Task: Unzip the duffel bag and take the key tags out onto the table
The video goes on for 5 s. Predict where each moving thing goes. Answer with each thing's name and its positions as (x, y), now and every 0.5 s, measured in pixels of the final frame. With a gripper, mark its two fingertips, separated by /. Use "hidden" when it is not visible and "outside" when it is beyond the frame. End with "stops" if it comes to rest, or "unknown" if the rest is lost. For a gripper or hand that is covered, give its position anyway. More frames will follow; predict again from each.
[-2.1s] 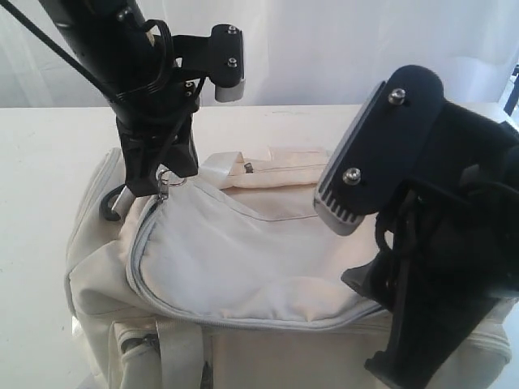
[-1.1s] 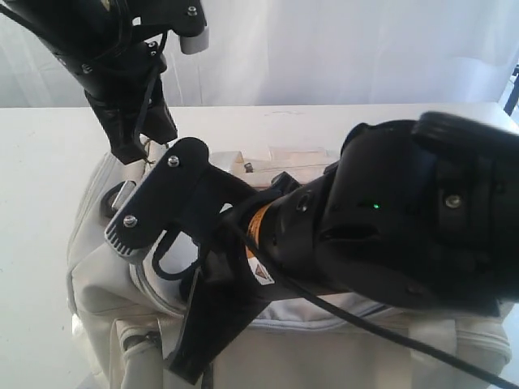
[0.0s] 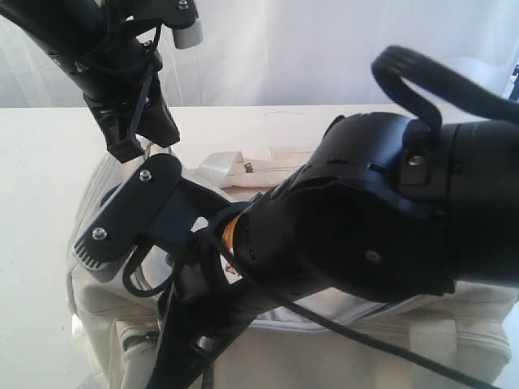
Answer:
robot's left gripper: (174, 134)/(175, 137) (181, 116)/(182, 119) (166, 155)/(167, 157) (199, 118)/(200, 120) (214, 170)/(215, 172) (206, 163)/(207, 206) (198, 190)/(194, 234) (200, 201)/(202, 230) (196, 195)/(201, 224) (189, 195)/(203, 237) (164, 227)/(166, 256)
robot's right gripper: (168, 321)/(182, 297) (185, 322)/(187, 319) (186, 324)/(188, 321) (178, 342)/(201, 302) (222, 325)/(264, 253) (338, 309)/(376, 242) (379, 293)/(421, 230) (378, 290)/(421, 227) (379, 288)/(422, 225) stops

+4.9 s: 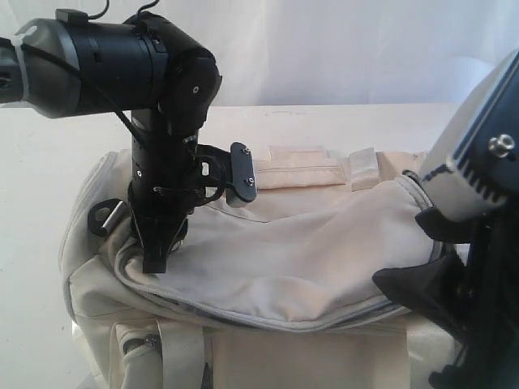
robot's left gripper: (164, 227)/(167, 256) (164, 210)/(167, 240) (182, 170)/(190, 199) (158, 140)/(173, 167) (173, 126)/(189, 152) (170, 110)/(189, 131) (180, 112)/(182, 114) (78, 96)/(97, 115) (23, 233)/(26, 235) outside outside
robot's right gripper: (381, 286)/(422, 228) (382, 287)/(422, 228) (289, 306)/(327, 239) (145, 319)/(187, 251) (165, 300)/(167, 297) (173, 294)/(175, 291) (177, 296)/(178, 293) (211, 294)/(248, 228) (272, 337)/(288, 272) (241, 336)/(255, 280) (236, 278)/(237, 273)

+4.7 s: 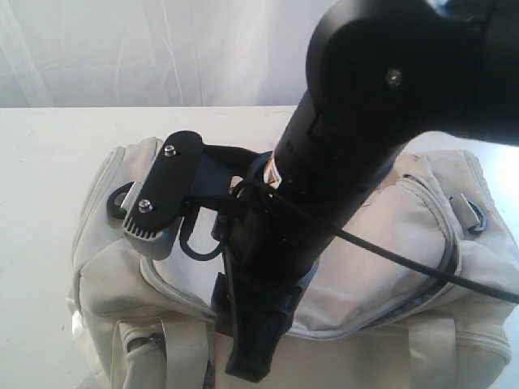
beige duffel bag: (288, 271) (290, 267) (290, 263) stops
robot's left gripper: outside outside outside outside outside (21, 231)/(24, 234) (22, 232)/(25, 235) (22, 240)/(25, 243) (136, 171)/(138, 173) (246, 223)/(248, 226) (262, 198)/(264, 200)
robot's right gripper: (223, 334)/(236, 280) (241, 200)/(242, 196) (250, 81)/(251, 78) (234, 102)/(260, 70) (242, 57)/(244, 56) (238, 221)/(238, 221) (333, 126)/(333, 126) (395, 39)/(395, 39) (462, 115)/(463, 115) (461, 135)/(461, 135) (430, 192)/(501, 177)

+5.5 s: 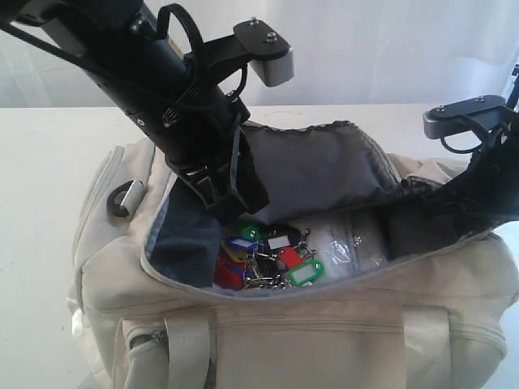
beige duffel bag: (292, 261) (307, 264) (316, 264) stops
bunch of colourful key tags: (268, 263) (278, 260) (287, 259) (295, 260) (299, 261) (300, 262) (301, 264) (298, 266) (305, 231) (309, 186) (302, 150)
robot's left gripper: (262, 198)/(264, 200) (262, 197)/(264, 200) (263, 195)/(265, 198) (268, 186)/(270, 189) (300, 226)/(302, 229) (298, 222)/(313, 286) (305, 233)/(323, 299) (305, 268)/(314, 306) (330, 203)/(334, 216) (336, 161)/(340, 175) (324, 90)/(330, 105)
robot's right gripper: (458, 235)/(470, 232) (517, 224)/outside outside (461, 211)/(470, 211) (427, 208)/(466, 210) (457, 160)/(502, 158) (459, 157)/(504, 156) stops

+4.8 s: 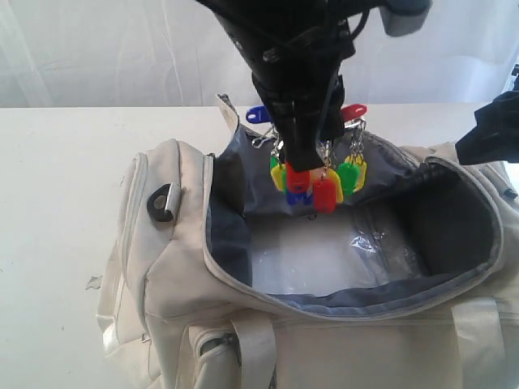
bunch of colourful key tags: (311, 159) (290, 136) (218, 106) (145, 77) (77, 122) (59, 203) (72, 243) (76, 252) stops
robot's left gripper: (332, 109)/(338, 124) (311, 83)/(317, 98) (296, 85)/(302, 100) outside/(173, 7) (59, 82)/(68, 90) (44, 155)/(53, 161) (94, 204)/(98, 206) (97, 230)/(107, 236) (60, 176)/(95, 194) outside outside
robot's right gripper: (458, 155)/(504, 154) (458, 155)/(504, 154) (457, 161)/(503, 160) (457, 160)/(503, 159) (456, 160)/(502, 159) (455, 159)/(501, 159) (452, 157)/(498, 158) (451, 156)/(496, 157) (450, 156)/(495, 157) (457, 152)/(490, 152) (462, 146)/(486, 147)

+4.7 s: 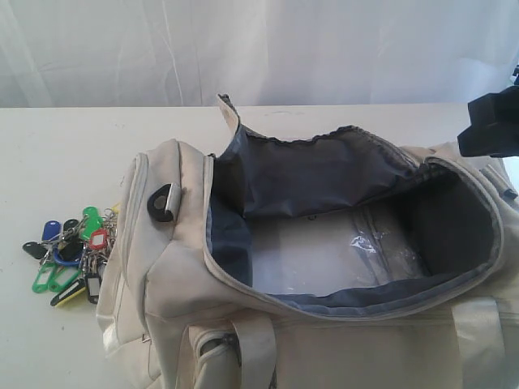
robot's right gripper: (459, 147)/(487, 148) (461, 147)/(485, 149) (461, 147)/(485, 149) (461, 147)/(485, 149) (461, 144)/(485, 147) (461, 144)/(485, 147) (461, 144)/(485, 147) (459, 142)/(482, 145) outside outside outside

